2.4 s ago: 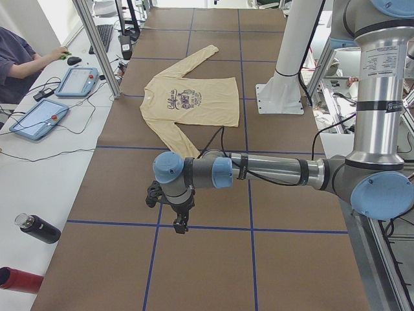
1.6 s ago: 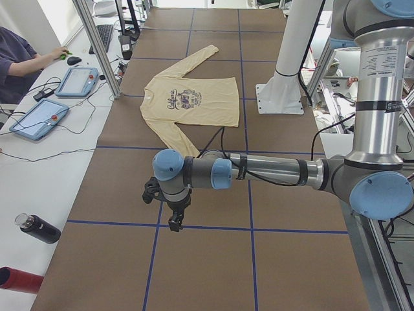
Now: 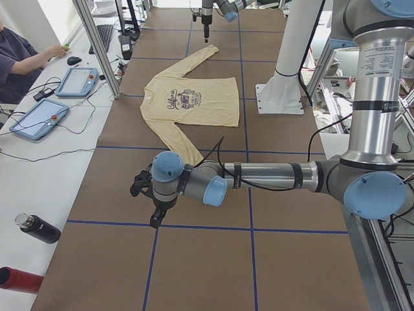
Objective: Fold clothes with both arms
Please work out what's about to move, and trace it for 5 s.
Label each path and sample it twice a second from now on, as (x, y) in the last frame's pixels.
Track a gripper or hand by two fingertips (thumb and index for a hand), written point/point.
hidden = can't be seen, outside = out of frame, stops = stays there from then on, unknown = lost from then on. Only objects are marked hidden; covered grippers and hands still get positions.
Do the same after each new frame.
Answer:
hand on the left: (65, 48)/(69, 49) (55, 53)/(60, 54) (45, 57)/(50, 60) (36, 62)/(42, 66) (37, 67)/(43, 71) (35, 66)/(42, 70) stops
robot's left gripper: (158, 223)/(170, 202) (158, 223)/(169, 202) (158, 222)/(169, 201) (157, 222)/(169, 201) (157, 222)/(169, 201) (157, 222)/(169, 201) (157, 222)/(169, 201) (157, 223)/(168, 201) (156, 225)/(166, 203) (156, 229)/(166, 206) (155, 231)/(165, 208)
robot's right gripper: (207, 43)/(206, 38) (211, 46)/(211, 41) (213, 48)/(213, 42) (213, 49)/(213, 44) (213, 50)/(213, 47) (211, 49)/(211, 49) (203, 47)/(203, 47) (192, 46)/(192, 46) (182, 46)/(182, 46) (170, 72)/(170, 72) (173, 91)/(173, 91)

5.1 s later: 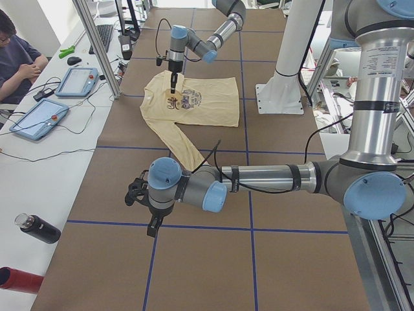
robot's left gripper: (155, 231)/(165, 209) (155, 232)/(165, 209) (154, 231)/(163, 208) (152, 216)/(157, 194) (166, 190)/(166, 170) (192, 174)/(188, 156) (204, 179)/(201, 163) (208, 186)/(204, 170) (208, 187)/(205, 175) (208, 187)/(205, 176) (208, 185)/(206, 178)
robot's right gripper: (173, 94)/(173, 93) (169, 98)/(170, 97) (168, 99)/(169, 94) (172, 93)/(175, 86) (182, 78)/(184, 69) (192, 57)/(191, 50) (195, 55)/(194, 48) stops

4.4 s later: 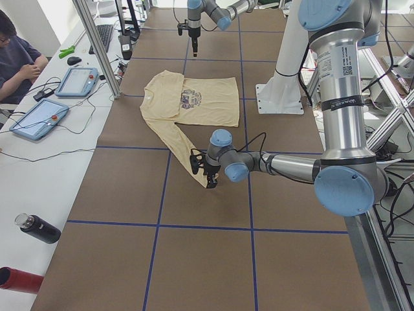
yellow long-sleeved shirt: (185, 111) (185, 111) (185, 110) (185, 109) (185, 107) (185, 104) (186, 99) stops
robot's left gripper: (208, 187)/(205, 175) (208, 186)/(206, 177) (207, 179)/(207, 179) (209, 161)/(209, 161) (199, 133)/(199, 133) (180, 94)/(180, 93) (179, 58)/(179, 57) (189, 54)/(188, 54) (185, 60)/(185, 60) (187, 65)/(187, 64) (195, 71)/(195, 71)
robot's right gripper: (195, 57)/(195, 49) (195, 57)/(195, 49) (195, 57)/(195, 49) (196, 55)/(195, 48) (201, 52)/(200, 44) stops

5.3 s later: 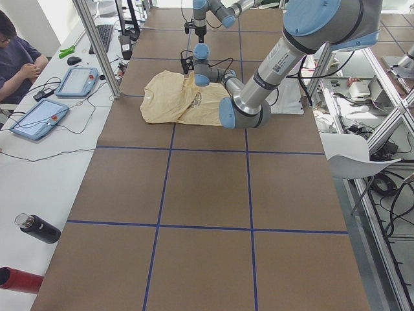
robot's left gripper: (197, 72)/(197, 71) (200, 74)/(197, 63) (202, 83)/(198, 70) (207, 90)/(204, 76) (211, 98)/(209, 84) (211, 101)/(209, 87) (211, 102)/(209, 87) (211, 102)/(209, 87) (211, 103)/(209, 89) (216, 114)/(213, 100) (233, 123)/(228, 110)
robot's right gripper: (202, 53)/(202, 46) (203, 54)/(203, 46) (204, 56)/(204, 49) (212, 67)/(213, 60) (225, 78)/(226, 71) (230, 81)/(231, 74) (232, 82)/(232, 75) (233, 82)/(233, 78) (234, 80)/(234, 80) stops

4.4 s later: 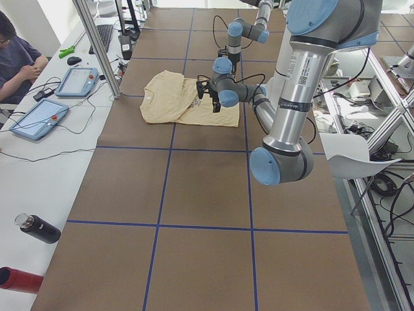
yellow long-sleeved shirt: (188, 100) (188, 100) (188, 100) (188, 100) (188, 100) (188, 100) (188, 100) (188, 99) (190, 98) (196, 97) (202, 96)
robot's left gripper: (214, 111)/(212, 97) (230, 121)/(225, 109) (241, 126)/(236, 116) (240, 127)/(236, 119) (238, 128)/(234, 121) (237, 129)/(234, 123) (238, 128)/(235, 124) (237, 125)/(237, 124) (238, 119)/(237, 119) (244, 117)/(244, 117) (254, 111)/(254, 111)
robot's right gripper: (233, 79)/(233, 79) (233, 78)/(233, 78) (233, 78)/(233, 78) (233, 78)/(233, 78) (233, 78)/(233, 78) (233, 78)/(233, 78) (232, 78)/(232, 77) (231, 77)/(231, 76) (232, 73)/(232, 73) (239, 68)/(239, 68) (245, 65)/(245, 65)

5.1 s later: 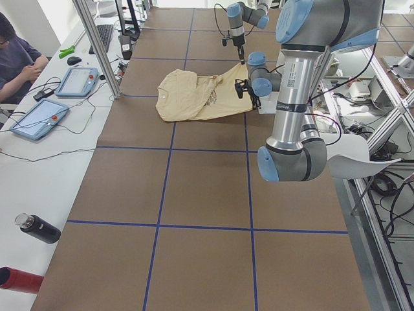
yellow long-sleeved shirt: (203, 95) (196, 95) (189, 95) (183, 95) stops
hand on the left: (34, 66)/(40, 71) (32, 67)/(37, 69) (29, 69)/(33, 68) (27, 70)/(30, 67) (22, 70)/(26, 67) (22, 71)/(26, 69) (23, 73)/(27, 71) stops
hand on the right: (31, 67)/(28, 76) (21, 67)/(18, 75) (11, 67)/(9, 74) (3, 67)/(1, 73) outside outside (1, 70)/(0, 76) stops
robot's left gripper: (254, 109)/(254, 109) (236, 103)/(236, 102) (213, 95)/(213, 95) (185, 101)/(185, 101) (168, 109)/(168, 108) (165, 114)/(165, 114) (168, 111)/(168, 111) (169, 113)/(169, 113) (167, 115)/(167, 114) stops
robot's right gripper: (243, 64)/(243, 64) (225, 57)/(225, 56) (200, 52)/(200, 52) (183, 55)/(183, 55) (179, 61)/(179, 61) (177, 64)/(177, 64) (177, 66)/(177, 66) stops

